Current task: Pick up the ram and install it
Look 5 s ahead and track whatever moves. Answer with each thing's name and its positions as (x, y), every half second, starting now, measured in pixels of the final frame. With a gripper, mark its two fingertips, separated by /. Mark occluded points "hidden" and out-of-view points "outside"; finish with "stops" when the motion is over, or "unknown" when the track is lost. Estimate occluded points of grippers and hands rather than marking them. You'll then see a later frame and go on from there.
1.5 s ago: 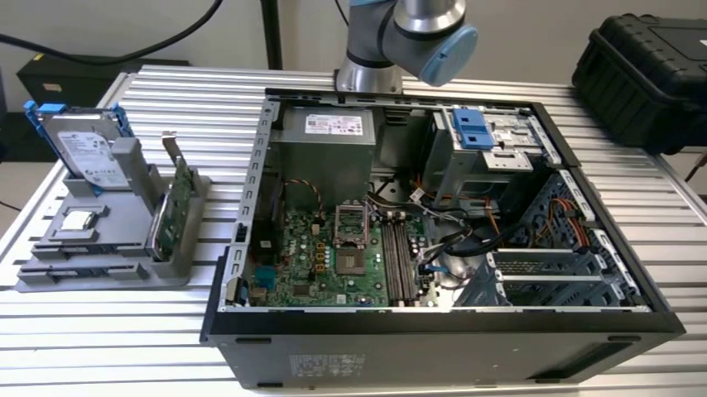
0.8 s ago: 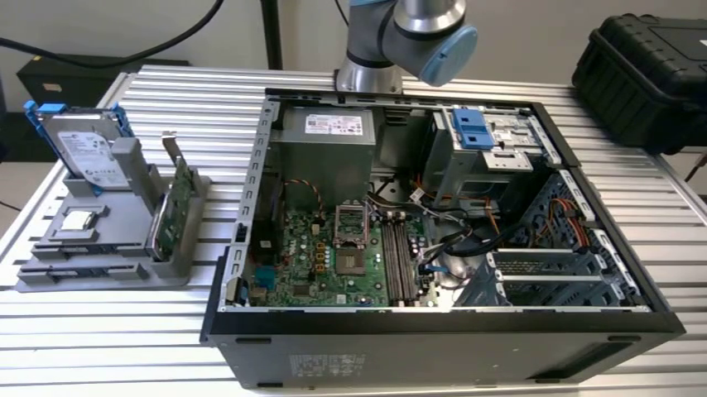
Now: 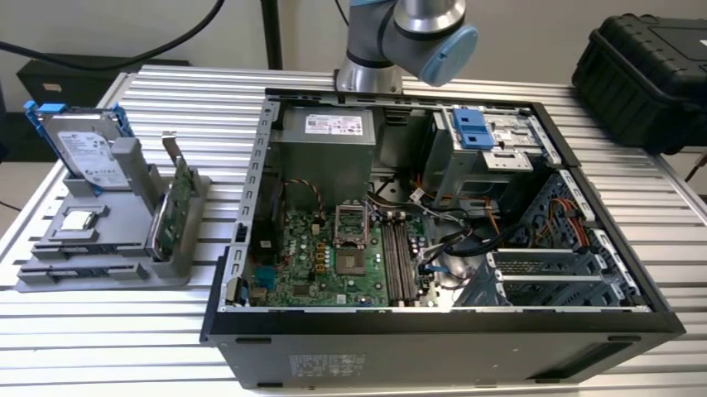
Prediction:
gripper: (20, 151)/outside (20, 152)/outside (19, 153)/outside (19, 154)/outside (18, 155)/outside (17, 156)/outside (16, 157)/outside (15, 158)/outside stops

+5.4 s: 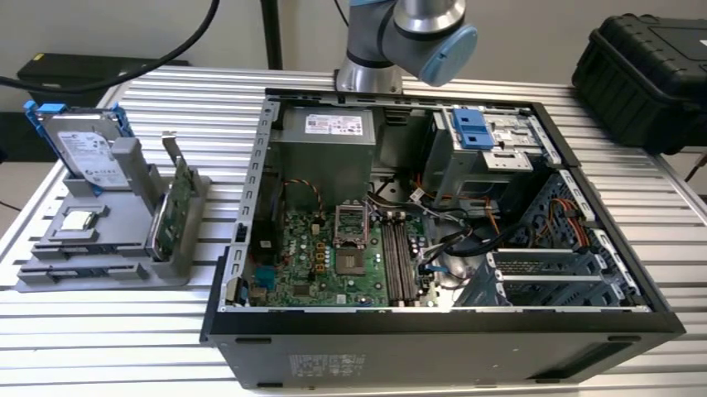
gripper: (9, 163)/outside (7, 164)/outside (6, 165)/outside (3, 167)/outside (1, 169)/outside outside outside outside outside outside outside

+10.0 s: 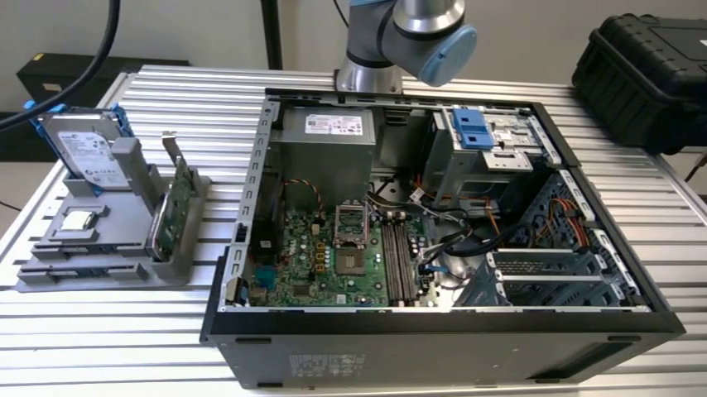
gripper: outside outside outside outside outside outside stops

